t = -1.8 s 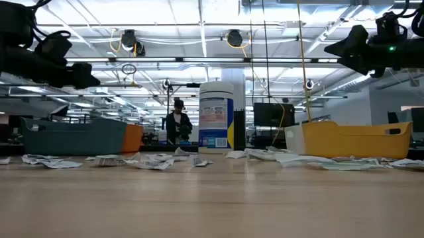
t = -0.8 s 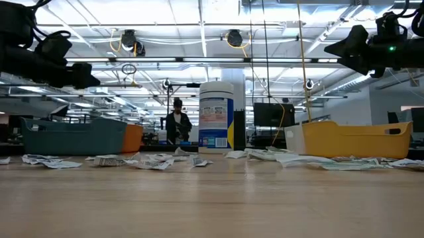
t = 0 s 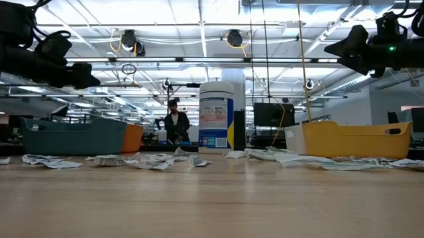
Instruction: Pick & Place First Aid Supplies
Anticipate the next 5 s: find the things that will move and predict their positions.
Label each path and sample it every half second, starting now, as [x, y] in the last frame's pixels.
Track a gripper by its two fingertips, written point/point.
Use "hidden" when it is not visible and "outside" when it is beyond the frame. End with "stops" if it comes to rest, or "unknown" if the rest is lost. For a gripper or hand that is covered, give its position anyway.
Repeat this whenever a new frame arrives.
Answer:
robot's right gripper: [324, 54]/[337, 61] [324, 54]/[337, 61] [324, 54]/[337, 61] [324, 47]/[333, 61] [328, 18]/[324, 34] outside/[307, 19] [279, 28]/[284, 43] [275, 42]/[282, 55] [280, 44]/[279, 60] [309, 29]/[302, 54] outside/[330, 35]

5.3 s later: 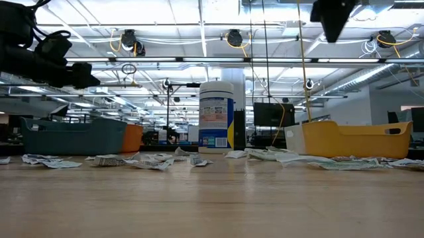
green-printed paper packet: [350, 165] [350, 165] [350, 165] [350, 165] [354, 163] [364, 122] [359, 88] [340, 96] [337, 104] hidden hidden
robot's right gripper: [351, 16]/[333, 46] [367, 74]/[346, 87] [369, 128]/[349, 130] [372, 165]/[351, 156] [373, 176]/[371, 176] [371, 119]/[371, 119] [359, 91]/[359, 91] [334, 94]/[334, 94] [342, 98]/[342, 98] [329, 118]/[329, 118] [325, 133]/[327, 133]

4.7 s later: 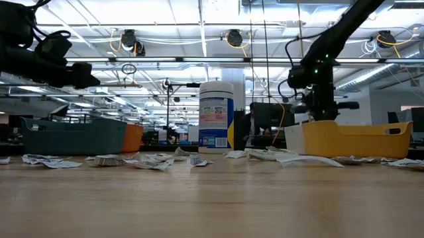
long white paper packet: [308, 161] [308, 161] [308, 161] [308, 161] [308, 161] [308, 161] [308, 161] [308, 161] [302, 149] [293, 135] [290, 115]
robot's right gripper: [326, 127]/[326, 127] [320, 131]/[328, 130] [308, 118]/[318, 117] [304, 112]/[309, 112] [300, 109]/[300, 110] [307, 102]/[300, 105] [316, 111]/[306, 114] [326, 148]/[313, 147] [328, 161]/[319, 159] [319, 148]/[319, 148] [307, 117]/[307, 117]

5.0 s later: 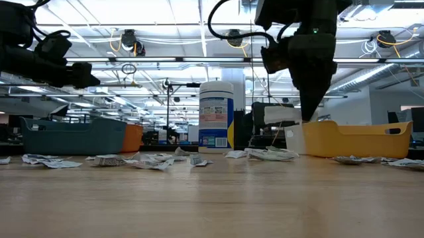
long white paper packet: [290, 115] [293, 104] [305, 110] hidden hidden hidden hidden hidden hidden hidden hidden
robot's right gripper: [307, 117]/[307, 117] [305, 104]/[305, 104] [310, 108]/[310, 108] [315, 124]/[315, 124] [311, 129]/[318, 128] [298, 121]/[306, 120] [288, 116]/[292, 115] [274, 112]/[276, 113] [272, 108]/[272, 110] [273, 135]/[271, 134] [269, 159]/[267, 157]

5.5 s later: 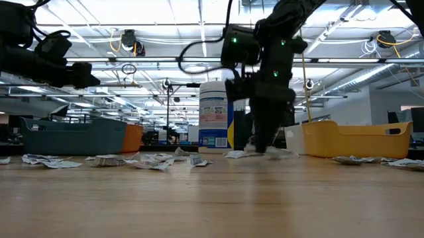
crumpled printed paper packet: [268, 151] [273, 119] [284, 110] [299, 113] [309, 116] hidden hidden hidden hidden hidden hidden
robot's right gripper: [263, 149]/[263, 149] [271, 117]/[271, 117] [278, 106]/[278, 106] [298, 110]/[298, 110] [307, 113]/[307, 113] [313, 129]/[314, 129] [304, 126]/[315, 125] [303, 118]/[310, 117] [297, 107]/[299, 107] [285, 105]/[278, 105] [262, 119]/[252, 116]

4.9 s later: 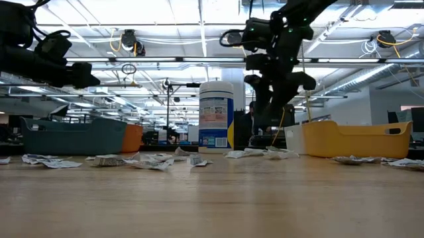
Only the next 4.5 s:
small white paper packet: [242, 154] [242, 154] [243, 153] [243, 141] [245, 111] [268, 110] [290, 113] [311, 122] hidden hidden
robot's right gripper: [269, 116]/[259, 113] [249, 146]/[238, 142] [251, 156]/[244, 154] [246, 139]/[246, 139] [248, 110]/[248, 110] [265, 101]/[265, 101] [297, 110]/[297, 110] [313, 118]/[313, 118] [313, 128]/[315, 128] [305, 127]/[316, 126]

